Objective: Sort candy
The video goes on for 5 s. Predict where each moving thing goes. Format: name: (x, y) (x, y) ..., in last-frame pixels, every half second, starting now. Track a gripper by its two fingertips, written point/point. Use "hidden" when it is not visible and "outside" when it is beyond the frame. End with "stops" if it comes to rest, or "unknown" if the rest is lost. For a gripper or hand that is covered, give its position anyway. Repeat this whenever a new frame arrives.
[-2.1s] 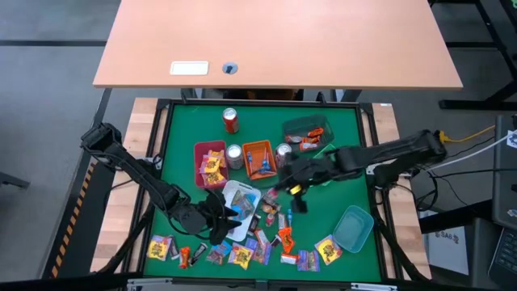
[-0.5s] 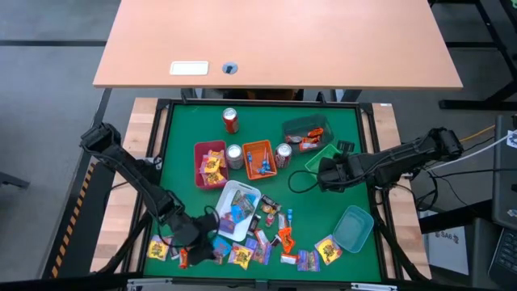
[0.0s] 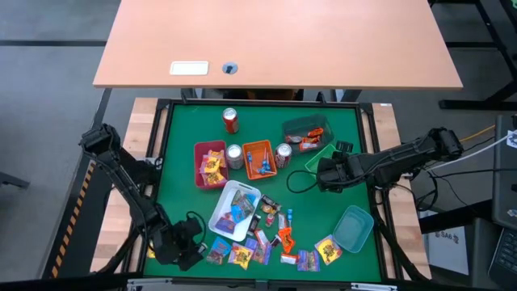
dark brown chocolate bar: (198, 253) hidden hidden hidden hidden hidden hidden (199, 254) (217, 251) (237, 234) (253, 219)
robot's left gripper: (199, 251)/(202, 259) (200, 254)/(202, 263) (200, 254)/(202, 261) (199, 252)/(201, 259) (197, 248)/(201, 258) (198, 248)/(200, 254) (199, 251)/(200, 254) (196, 255)/(197, 258) (213, 259)/(214, 263) (237, 237)/(237, 240) (249, 219)/(250, 223)
robot's right gripper: (330, 166)/(333, 158) (331, 170)/(333, 161) (331, 170)/(333, 162) (331, 170)/(333, 162) (331, 170)/(333, 162) (331, 168)/(333, 160) (319, 173)/(321, 164) (294, 189)/(295, 180) (280, 191)/(282, 183) (265, 207)/(267, 203) (255, 213)/(258, 209)

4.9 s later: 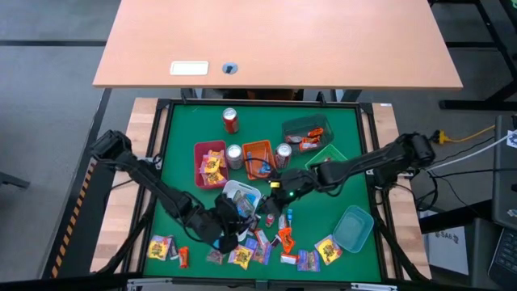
dark brown chocolate bar: (251, 220) (258, 213) (258, 213) (263, 213) (272, 212) hidden hidden hidden hidden hidden hidden
robot's left gripper: (247, 222)/(248, 225) (257, 212)/(257, 215) (258, 212)/(259, 215) (258, 210)/(259, 217) (256, 211)/(258, 221) stops
robot's right gripper: (256, 212)/(259, 208) (254, 213)/(257, 209) (256, 214)/(258, 211) (258, 215)/(258, 215) (282, 242)/(283, 241) (330, 233)/(330, 232) (351, 229)/(352, 228) (358, 227)/(359, 225) (334, 233)/(335, 231) (334, 218)/(335, 216) (334, 218)/(335, 215)

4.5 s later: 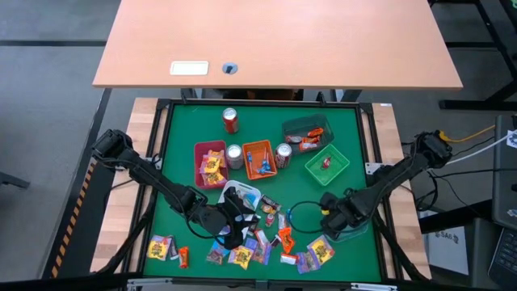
purple candy packet: (308, 261) (308, 261) (308, 261) (308, 261) (308, 261) (308, 261) hidden hidden hidden (247, 228) (237, 214)
robot's left gripper: (256, 214)/(257, 222) (256, 214)/(257, 222) (256, 214)/(257, 222) (256, 214)/(257, 222) (256, 214)/(257, 222) (256, 214)/(257, 222) (256, 214)/(257, 222) (254, 220)/(255, 228) (229, 265)/(227, 271) (207, 278)/(206, 284) (209, 268)/(210, 275)
robot's right gripper: (334, 218)/(335, 216) (334, 218)/(335, 215) (340, 218)/(344, 209) (313, 246)/(314, 236) (317, 272)/(315, 261) (311, 266)/(309, 255) (309, 261)/(308, 254) (305, 257)/(305, 257) (289, 246)/(289, 246) (251, 222)/(251, 222) (243, 210)/(242, 204)

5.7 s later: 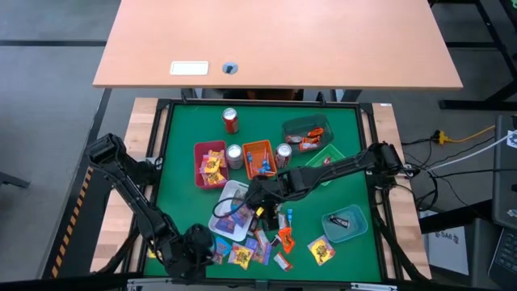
blue candy packet: (218, 251) (218, 251) (218, 251) (218, 251) (221, 264) (233, 276) (250, 253) (248, 244) (245, 234) (242, 226) (238, 225)
robot's left gripper: (213, 258)/(213, 264) (214, 258)/(215, 265) (216, 256)/(216, 262) (216, 258)/(216, 259) (211, 274)/(211, 274) outside (247, 254)/(247, 254) (244, 222)/(244, 222) (241, 219)/(241, 224) (241, 220)/(241, 228) (241, 230)/(241, 235)
robot's right gripper: (254, 215)/(252, 206) (256, 219)/(255, 210) (262, 234)/(259, 225) (279, 254)/(275, 244) (297, 263)/(293, 253) (312, 266)/(308, 256) (326, 270)/(323, 260) (327, 270)/(325, 261) (324, 261)/(322, 252) (322, 262)/(320, 254) (319, 260)/(318, 259)

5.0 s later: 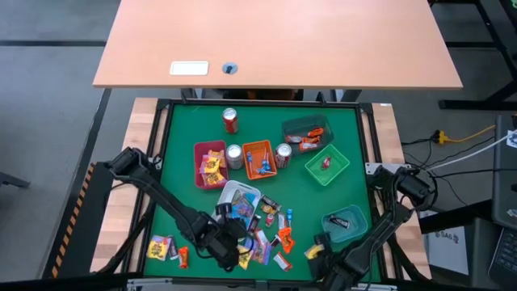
yellow candy packet: (315, 252) (287, 250) (258, 220) (229, 185) (211, 166) (210, 172) stops
yellow candy packet: (240, 255) (240, 255) (240, 255) (240, 255) (240, 255) (240, 255) (240, 255) (240, 255) (240, 255) (239, 260) (242, 269)
robot's left gripper: (241, 230)/(241, 235) (231, 247)/(232, 252) (221, 258)/(222, 263) (221, 258)/(221, 263) (220, 260)/(220, 265) (220, 260)/(221, 266) (224, 262)/(225, 275) (234, 256)/(235, 267) (235, 256)/(236, 263) (232, 264)/(232, 264) (236, 279)/(236, 279)
robot's right gripper: (319, 260)/(318, 259) (296, 259)/(295, 259) (253, 220)/(252, 220) (220, 177)/(220, 177) (216, 165)/(215, 162) (226, 164)/(225, 155) (266, 168)/(263, 158) (295, 187)/(291, 177) (308, 213)/(305, 204) (307, 239)/(305, 229) (303, 242)/(301, 233)

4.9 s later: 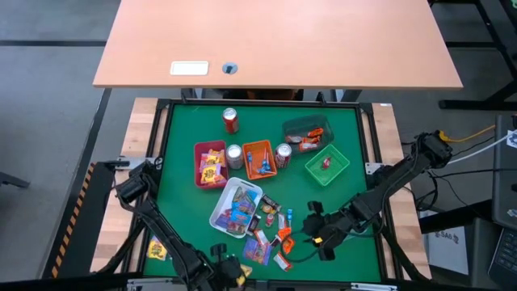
yellow candy packet: (241, 273) (250, 254) (235, 203) (226, 178) (222, 171) (217, 164) (216, 161) stops
robot's left gripper: (234, 277)/(234, 277) (242, 257)/(242, 257) (228, 199)/(228, 199) (203, 171)/(204, 172) (205, 169)/(207, 172) (208, 169)/(211, 174) (210, 170)/(213, 175) (210, 170)/(213, 175) (210, 170)/(213, 175) (210, 170)/(213, 175) (208, 177)/(211, 182)
robot's right gripper: (303, 242)/(302, 233) (296, 236)/(297, 228) (296, 236)/(297, 228) (295, 234)/(298, 226) (294, 227)/(298, 220) (291, 223)/(295, 217) (287, 227)/(292, 221) (286, 224)/(291, 219) (286, 216)/(291, 211) stops

